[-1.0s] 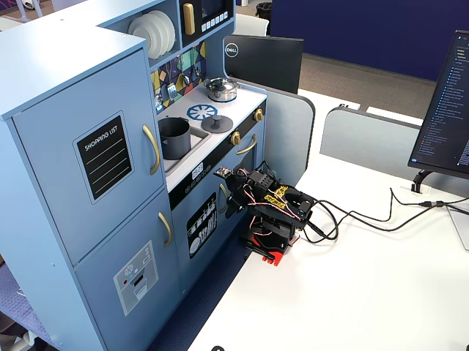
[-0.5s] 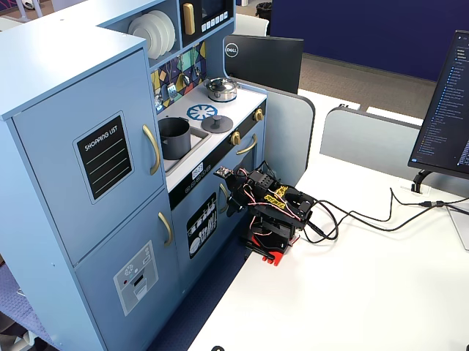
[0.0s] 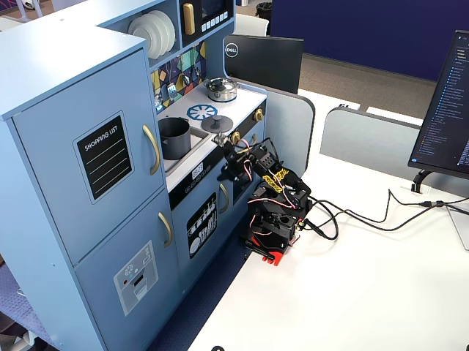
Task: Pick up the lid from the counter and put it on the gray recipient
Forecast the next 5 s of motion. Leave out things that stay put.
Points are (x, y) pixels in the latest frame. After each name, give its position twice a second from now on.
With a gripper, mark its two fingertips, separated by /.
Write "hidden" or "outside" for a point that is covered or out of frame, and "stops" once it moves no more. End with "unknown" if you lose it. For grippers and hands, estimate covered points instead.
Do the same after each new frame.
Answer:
gray round lid: (217, 124) (217, 124) (217, 124) (217, 124) (217, 124) (217, 124) (204, 121) (189, 119) (173, 116) (173, 120) (173, 123)
black robot gripper: (219, 181)/(217, 178) (220, 139)/(219, 135) (216, 127)/(220, 123) (211, 123)/(221, 120) (207, 122)/(219, 117) (211, 120)/(219, 117) (200, 118)/(206, 115) (184, 116)/(190, 112) (169, 113)/(174, 109) (168, 117)/(174, 112) (167, 121)/(175, 116)

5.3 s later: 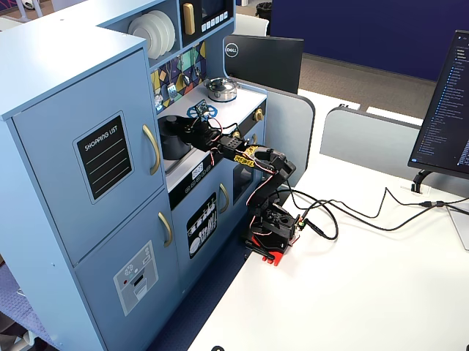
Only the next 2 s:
black robot gripper: (166, 123)/(175, 118) (164, 126)/(176, 118) (170, 129)/(184, 121) (204, 166)/(212, 159) (221, 207)/(222, 201)

